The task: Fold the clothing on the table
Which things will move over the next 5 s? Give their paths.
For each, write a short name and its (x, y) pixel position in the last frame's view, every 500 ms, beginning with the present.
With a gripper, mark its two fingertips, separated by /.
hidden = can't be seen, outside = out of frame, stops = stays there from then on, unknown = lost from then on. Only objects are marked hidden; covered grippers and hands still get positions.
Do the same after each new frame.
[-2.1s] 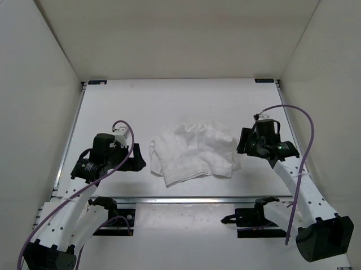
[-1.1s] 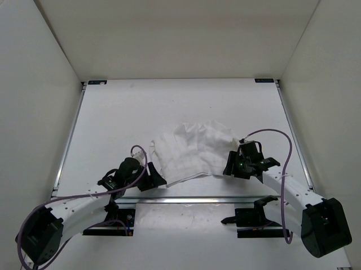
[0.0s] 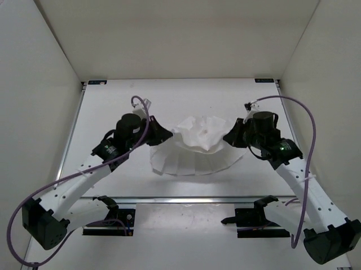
white pleated skirt: (197, 147) (186, 139) (188, 87) (181, 126) (181, 126) (182, 125) (183, 127) (184, 149) (179, 143) (175, 140) (175, 140)
robot's left gripper: (174, 131)/(174, 131) (148, 96)/(148, 96) (149, 96)/(149, 96) (145, 173)/(156, 169) (147, 166)/(158, 161) (156, 159)/(156, 159) (154, 136)/(154, 136) (149, 165)/(149, 165) (150, 149)/(150, 149) (139, 129)/(147, 121) (147, 125)/(156, 122)
robot's right gripper: (224, 139)/(224, 139) (221, 104)/(221, 104) (225, 90)/(225, 90) (215, 164)/(224, 166) (215, 157)/(223, 158) (218, 153)/(218, 153) (219, 140)/(219, 140) (225, 173)/(225, 173) (223, 150)/(223, 150) (225, 119)/(229, 121) (210, 129)/(212, 128)

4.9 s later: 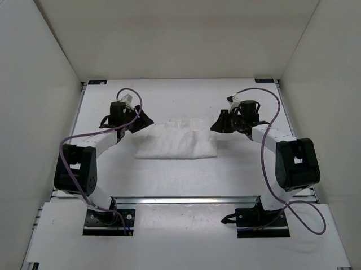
white pleated skirt: (175, 140) (175, 140) (175, 139) (175, 139) (181, 135) (185, 148) (184, 142) (182, 121) (179, 113) (180, 101) (183, 88)
robot's left gripper: (145, 126)/(154, 122) (147, 131)/(157, 129) (147, 130)/(157, 128) (151, 129)/(154, 128) (156, 120)/(156, 120) (152, 137)/(153, 137) (151, 138)/(151, 137) (152, 122)/(153, 122) (143, 72)/(144, 72) (147, 79)/(148, 79) (149, 81)/(149, 81)
robot's right gripper: (211, 129)/(214, 128) (206, 130)/(209, 129) (205, 129)/(208, 128) (204, 130)/(204, 130) (214, 123)/(214, 123) (221, 143)/(221, 143) (217, 134)/(217, 134) (216, 120)/(216, 120) (233, 84)/(233, 84) (216, 77)/(216, 77) (215, 75)/(215, 75)

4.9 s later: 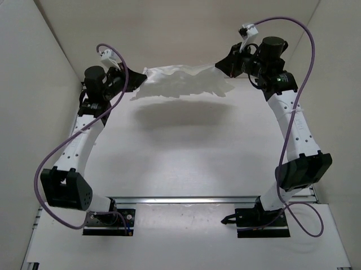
white pleated skirt: (183, 82) (181, 122) (181, 154) (181, 152) (181, 147) (181, 145) (181, 145) (181, 145) (192, 140) (193, 135) (181, 137)
robot's left gripper: (147, 75)/(148, 74) (151, 155)/(152, 154) (147, 156)/(148, 156) (144, 144)/(145, 144) (136, 124)/(146, 119) (137, 150)/(148, 145) (135, 162)/(146, 157) (138, 169)/(147, 164) (154, 160)/(154, 160) (161, 152)/(162, 152) (162, 152)/(162, 152)
robot's right gripper: (216, 66)/(216, 66) (206, 161)/(206, 161) (220, 165)/(220, 165) (216, 145)/(216, 145) (212, 117)/(219, 118) (227, 141)/(235, 146) (220, 145)/(225, 149) (221, 149)/(221, 149) (229, 148)/(229, 148) (221, 118)/(221, 118) (177, 130)/(177, 130)

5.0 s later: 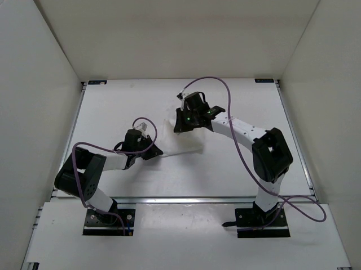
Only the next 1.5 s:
white pleated skirt: (180, 137) (176, 139) (175, 138) (172, 137)
robot's left gripper: (161, 153)/(162, 152) (159, 154)/(162, 153) (154, 156)/(160, 152) (141, 147)/(148, 142)
robot's right gripper: (175, 131)/(175, 131) (163, 145)/(163, 145) (162, 140)/(165, 140) (171, 154)/(172, 155)

